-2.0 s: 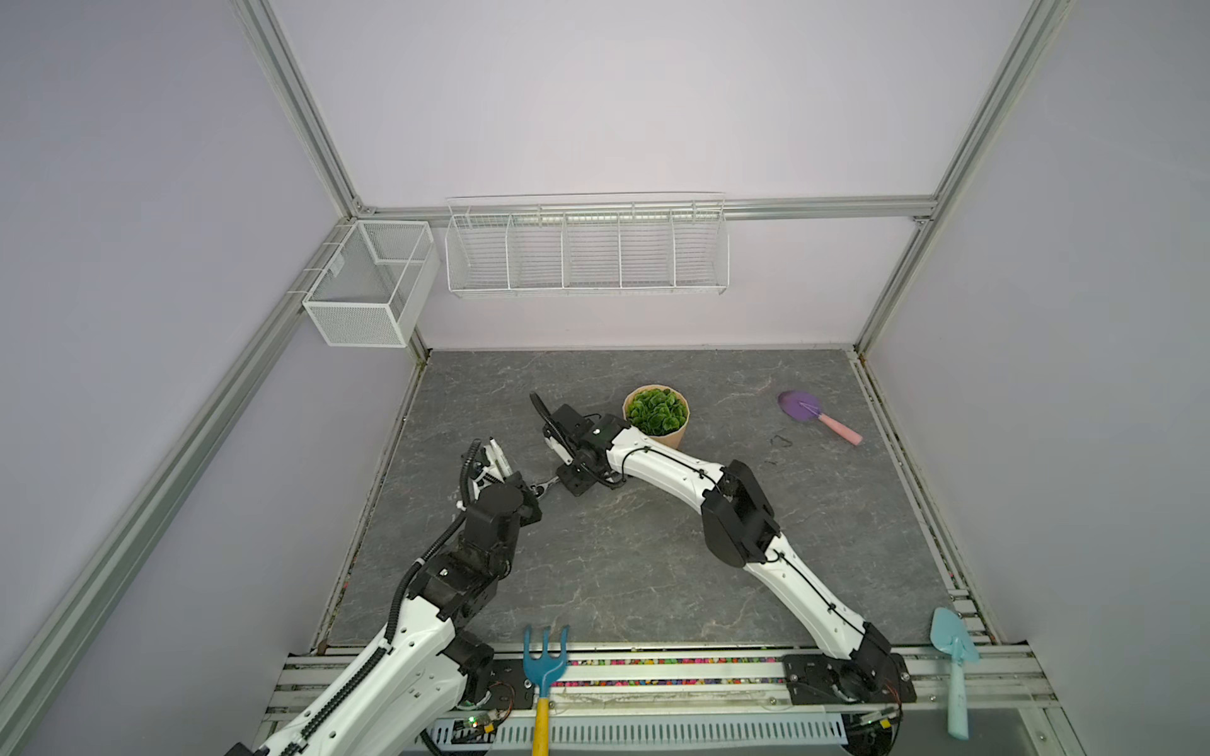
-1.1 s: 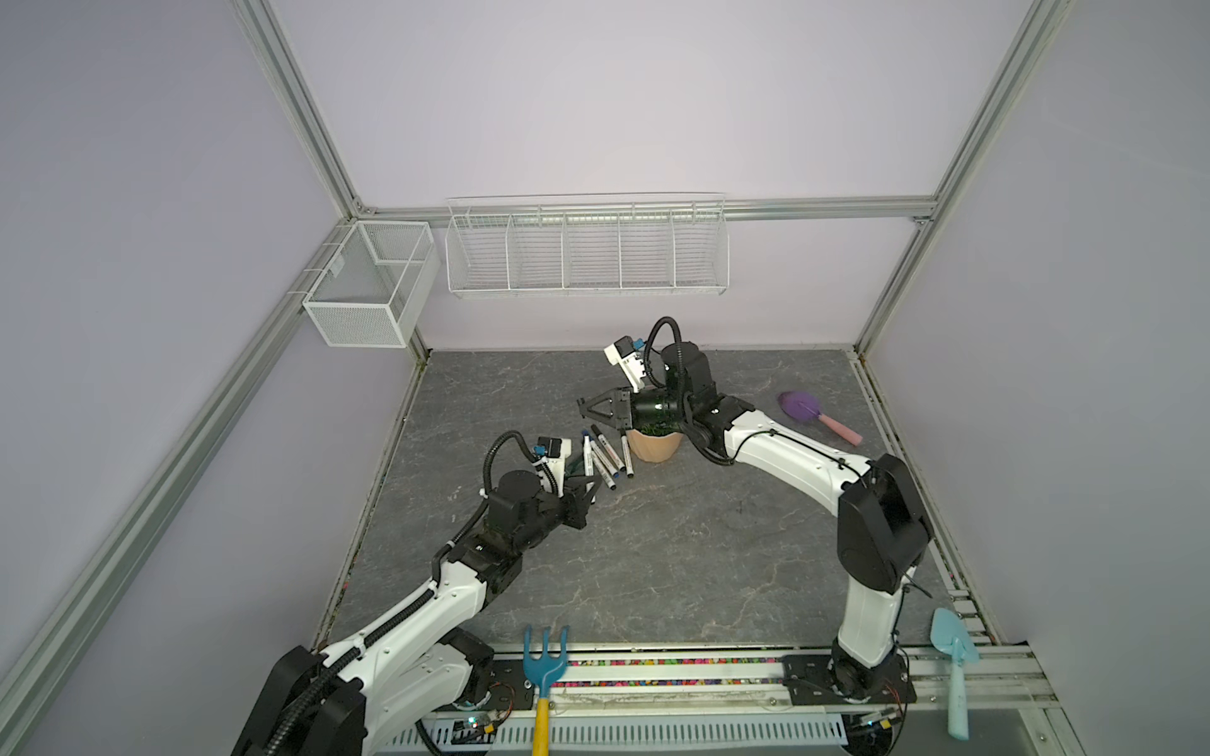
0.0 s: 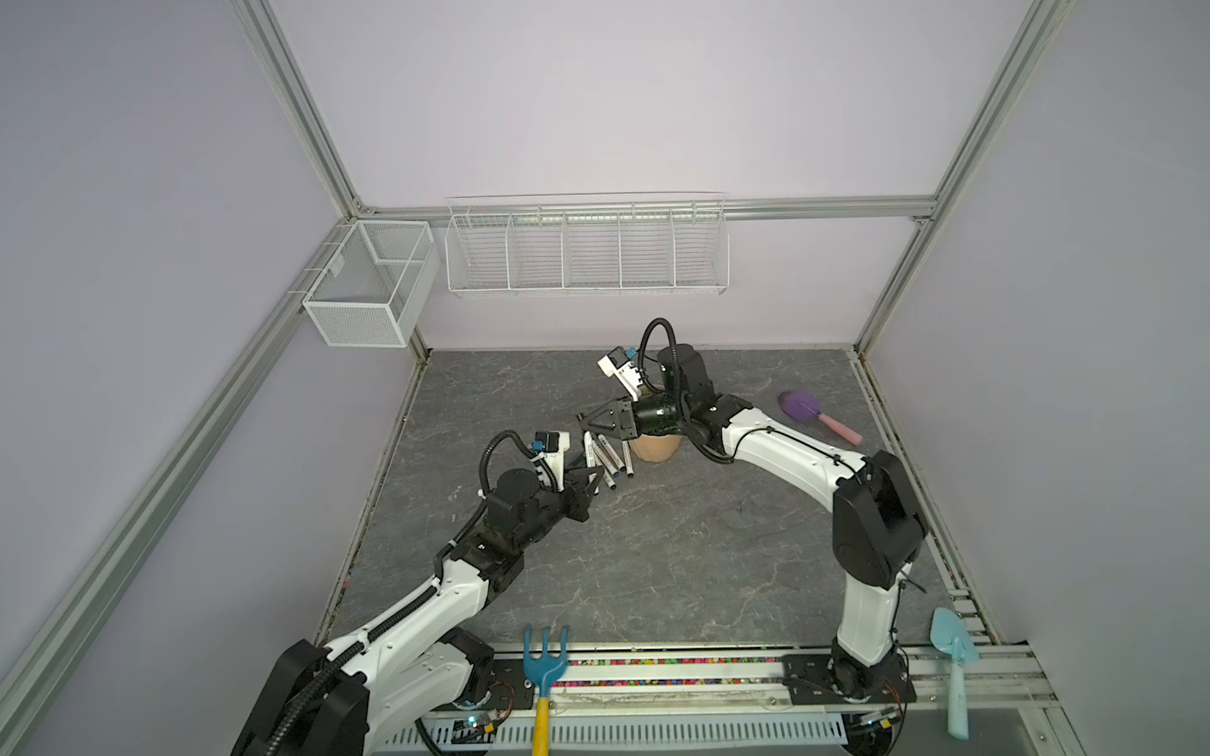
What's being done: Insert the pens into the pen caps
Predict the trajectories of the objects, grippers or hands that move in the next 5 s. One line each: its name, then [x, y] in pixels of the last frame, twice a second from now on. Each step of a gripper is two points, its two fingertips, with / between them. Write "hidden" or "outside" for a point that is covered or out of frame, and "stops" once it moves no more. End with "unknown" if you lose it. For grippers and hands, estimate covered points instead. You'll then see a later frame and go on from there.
white marker pen: [590, 455] [598, 447] [609, 450] [616, 448] stops
black pen cap: [582, 421] [593, 414] [605, 420] [616, 423] [613, 408] [621, 414] [625, 416] [628, 416] [627, 418] [621, 422] [617, 421]
robot's left gripper: [595, 468]/[600, 469] [606, 454]/[611, 455] [614, 454]/[619, 456] [619, 450]/[625, 453] [619, 436]/[625, 439] [627, 444]/[633, 447] stops
robot's right gripper: [581, 425]/[583, 424] [590, 418]/[592, 417] [602, 424]/[605, 421] [612, 434]/[617, 429] [624, 439]/[635, 431] [620, 413]/[630, 406] [621, 410]/[624, 408] [627, 408]/[629, 406] [624, 421]/[626, 419] [616, 428]/[618, 425] [617, 428]/[619, 424]

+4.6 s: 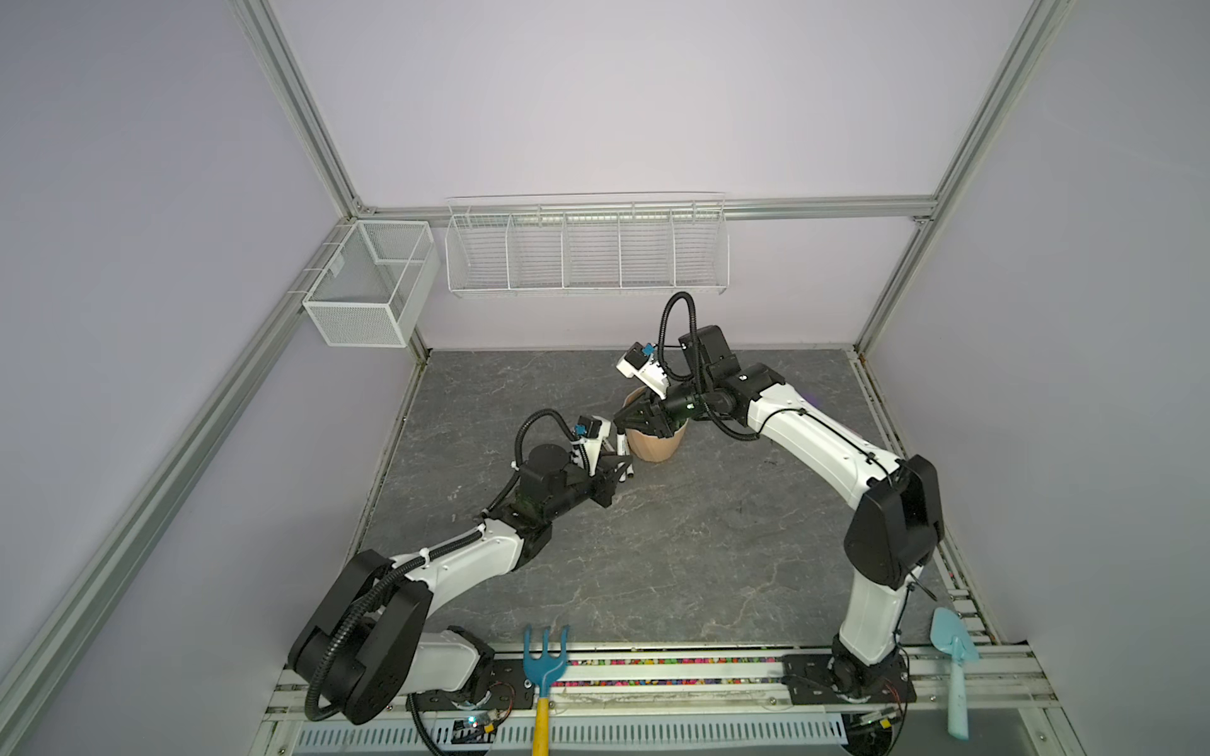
white marker pen: [622, 450] [619, 446] [614, 444] [611, 444] [577, 465] [592, 486] [596, 480] [598, 480] [604, 483] stops
black pen cap: [620, 423] [617, 420] [613, 418] [605, 416] [563, 442] [575, 459] [582, 455] [587, 455] [594, 457] stops
robot's left gripper: [624, 452]/[628, 454] [622, 449]/[627, 451] [614, 443]/[619, 446] [616, 446]/[621, 448] [585, 469]/[589, 468] [594, 485]/[598, 483] [592, 478]/[610, 467] [598, 478]/[602, 476] [604, 480]/[608, 479] [613, 476]/[616, 475] [587, 479]/[605, 477]
robot's right gripper: [617, 428]/[618, 425] [617, 428]/[618, 424] [611, 424]/[613, 420] [627, 449]/[634, 441] [643, 419]/[657, 417] [649, 425]/[668, 425] [667, 419]/[686, 419] [660, 423]/[678, 422] [609, 458]/[624, 456] [596, 457]/[605, 456] [592, 462]/[596, 461]

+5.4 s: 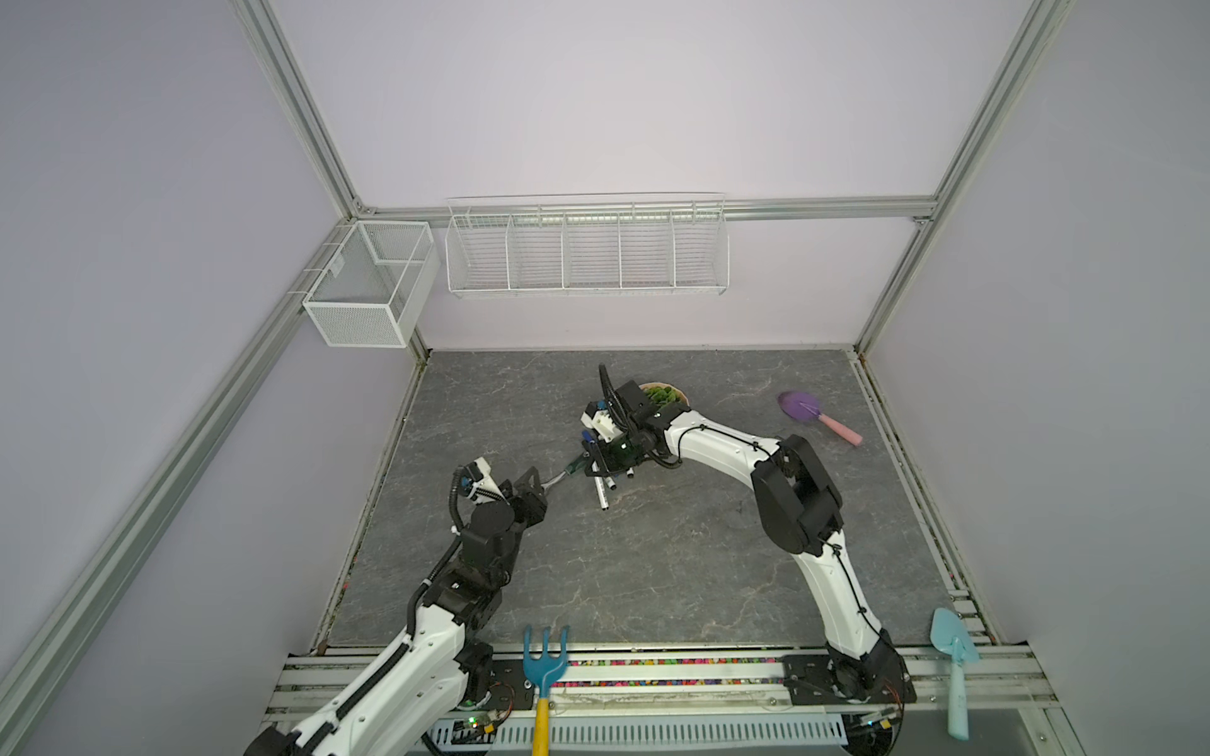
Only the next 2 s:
white marker pen: [601, 490] [575, 493] stops
black pen cap: [594, 465] [567, 465] stops
robot's left gripper: [510, 483]/[534, 471] [496, 496]/[524, 482] [477, 492]/[506, 476] [416, 487]/[460, 453] [435, 470]/[482, 451]
robot's right gripper: [587, 472]/[591, 471] [582, 474]/[596, 471] [718, 430]/[747, 431] [790, 446]/[840, 452] [799, 459]/[841, 463]

